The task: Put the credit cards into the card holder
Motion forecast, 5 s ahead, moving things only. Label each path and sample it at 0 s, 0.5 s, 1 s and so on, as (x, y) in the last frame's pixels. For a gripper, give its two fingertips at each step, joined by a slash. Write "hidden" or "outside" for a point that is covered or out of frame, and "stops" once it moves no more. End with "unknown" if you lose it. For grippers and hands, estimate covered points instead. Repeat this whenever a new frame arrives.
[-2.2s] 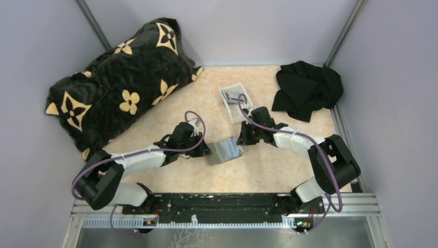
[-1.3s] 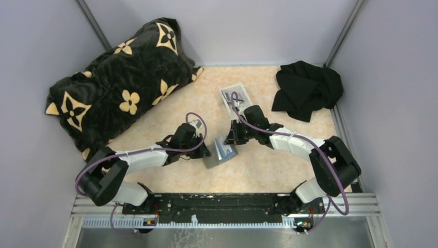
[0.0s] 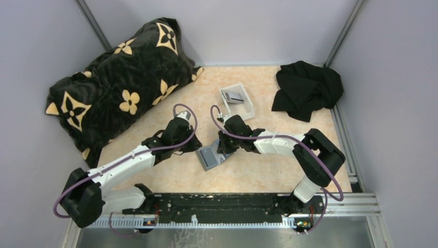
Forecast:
robot's left gripper: (201, 144)/(201, 144) (204, 151)/(204, 151) (204, 156)/(204, 156) (205, 156)/(205, 156) (205, 156)/(205, 156) (203, 156)/(203, 156) stops

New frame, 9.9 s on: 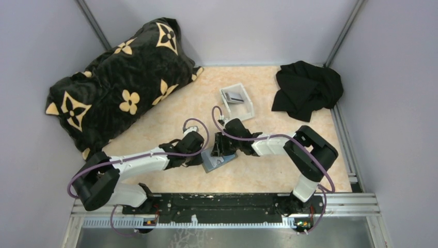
silver credit card: (216, 158) (216, 158) (216, 158) (215, 158) (214, 159) (211, 160) (211, 160) (208, 162) stops
robot's left gripper: (202, 161)/(202, 161) (202, 161)/(202, 161) (202, 162)/(202, 162) (203, 162)/(203, 162) (203, 162)/(203, 162) (203, 162)/(203, 162) (202, 161)/(202, 161) (196, 162)/(198, 162) (192, 159)/(197, 158) (187, 145)/(202, 142) (191, 134)/(208, 132)
robot's right gripper: (212, 154)/(217, 153) (213, 153)/(218, 152) (218, 150)/(221, 150) (221, 150)/(221, 150) (219, 153)/(219, 153) (216, 155)/(216, 155) (216, 155)/(216, 155) (215, 148)/(218, 148) (216, 134)/(221, 131) (214, 102)/(229, 97) (225, 99)/(235, 96)

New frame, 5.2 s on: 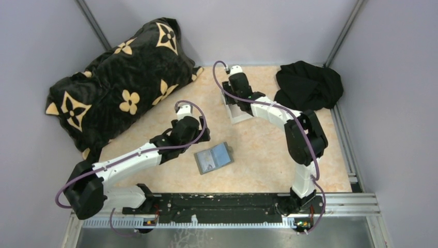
robot's left gripper: (190, 132)/(208, 130) (190, 129)/(207, 126) (191, 127)/(207, 124) (192, 127)/(208, 124) (192, 127)/(208, 125) (192, 128)/(208, 126) (193, 129)/(208, 126) (192, 129)/(208, 126) (192, 128)/(208, 126) (193, 128)/(208, 125) (192, 123)/(207, 120)
robot's right gripper: (227, 96)/(235, 94) (228, 91)/(235, 90) (227, 95)/(235, 93) (229, 97)/(236, 96) (228, 97)/(234, 96) (227, 96)/(232, 96) (228, 96)/(231, 96) (231, 94)/(233, 94) (236, 91)/(237, 91) (242, 90)/(242, 90) (243, 86)/(243, 86)

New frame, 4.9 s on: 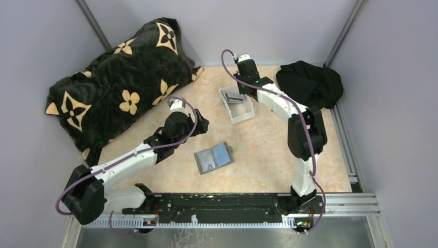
silver credit card: (236, 97) (239, 103) (229, 139) (224, 147) (221, 151) (220, 150) (207, 149) (208, 156) (209, 160) stops
robot's left gripper: (192, 123)/(207, 121) (195, 124)/(209, 125) (207, 131)/(217, 139) (213, 139)/(220, 147) (219, 147)/(220, 148) (219, 144)/(219, 144) (206, 146)/(206, 146) (206, 151)/(206, 151) (207, 156)/(207, 156) stops
robot's right gripper: (243, 87)/(243, 87) (241, 99)/(241, 99) (232, 132)/(232, 132) (226, 139)/(226, 139) (223, 143)/(223, 143) (226, 137)/(229, 136) (228, 134)/(228, 134) (223, 144)/(223, 144) (224, 148)/(224, 148) (223, 148)/(223, 148) (226, 151)/(226, 151)

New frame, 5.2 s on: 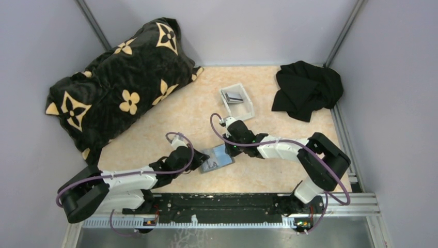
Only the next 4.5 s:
silver credit card: (209, 160) (210, 160) (212, 160) (213, 160) (215, 160) (216, 160) (215, 160) (217, 160) stops
robot's left gripper: (209, 156)/(209, 156) (210, 157)/(210, 157) (211, 157)/(211, 157) (210, 155)/(210, 155) (212, 157)/(212, 157) (214, 159)/(214, 159) (211, 156)/(211, 156) (214, 156)/(214, 156) stops

